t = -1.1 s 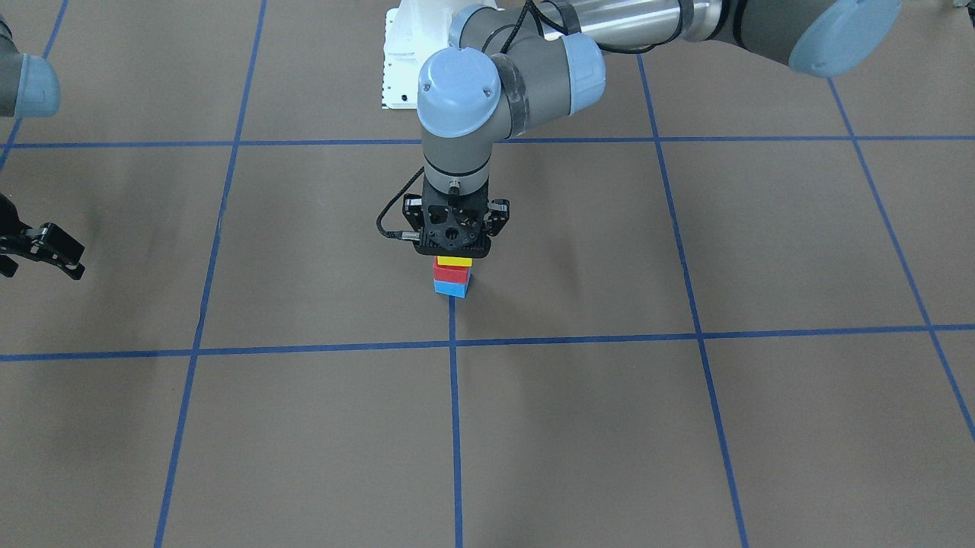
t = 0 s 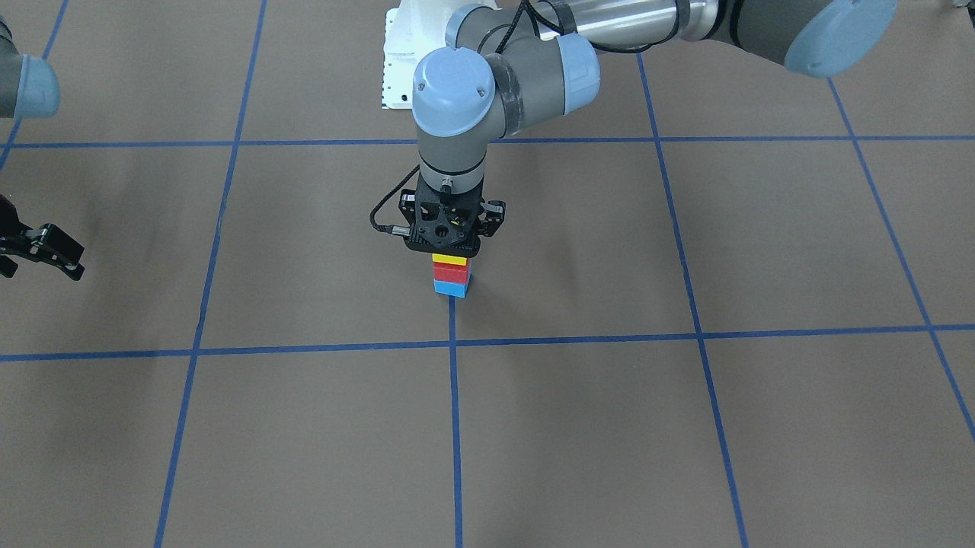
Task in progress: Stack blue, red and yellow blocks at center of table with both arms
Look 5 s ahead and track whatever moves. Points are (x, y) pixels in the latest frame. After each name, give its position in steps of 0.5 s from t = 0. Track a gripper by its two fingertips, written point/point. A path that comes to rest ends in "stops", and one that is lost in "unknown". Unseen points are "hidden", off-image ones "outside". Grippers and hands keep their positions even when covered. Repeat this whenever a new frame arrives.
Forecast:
robot's left gripper: (468, 245)/(436, 240) (468, 245)/(436, 240) (467, 243)/(435, 239) (468, 242)/(431, 238) (467, 242)/(430, 237) (465, 241)/(432, 236) (466, 241)/(433, 236) (468, 245)/(435, 241) (469, 247)/(436, 243) (474, 247)/(432, 242) (488, 237)/(428, 228)

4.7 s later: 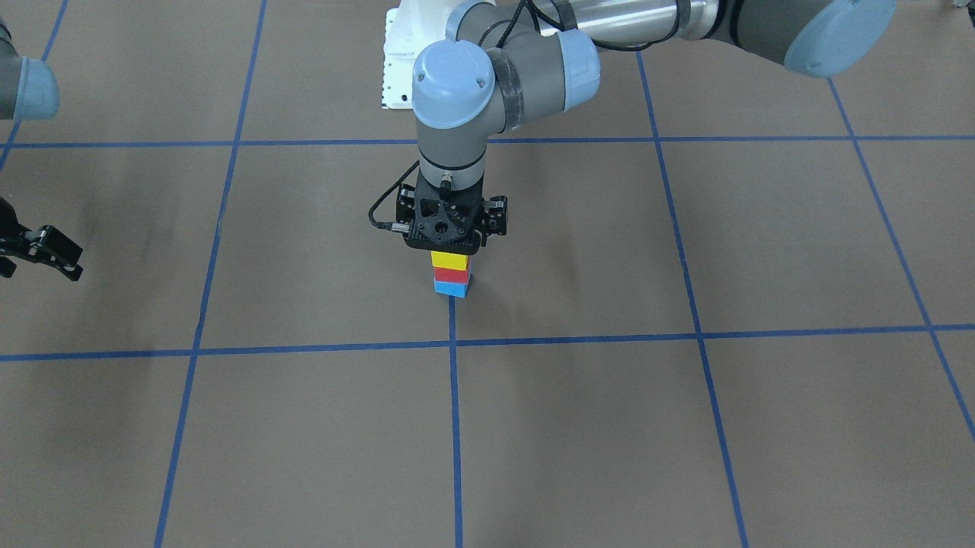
robot's left gripper: (480, 245)/(424, 238) (534, 225)/(472, 215) (755, 241)/(691, 228) outside/(929, 250) outside outside outside outside stops
robot's right gripper: (77, 276)/(16, 273) (72, 277)/(11, 274) outside outside outside outside outside stops

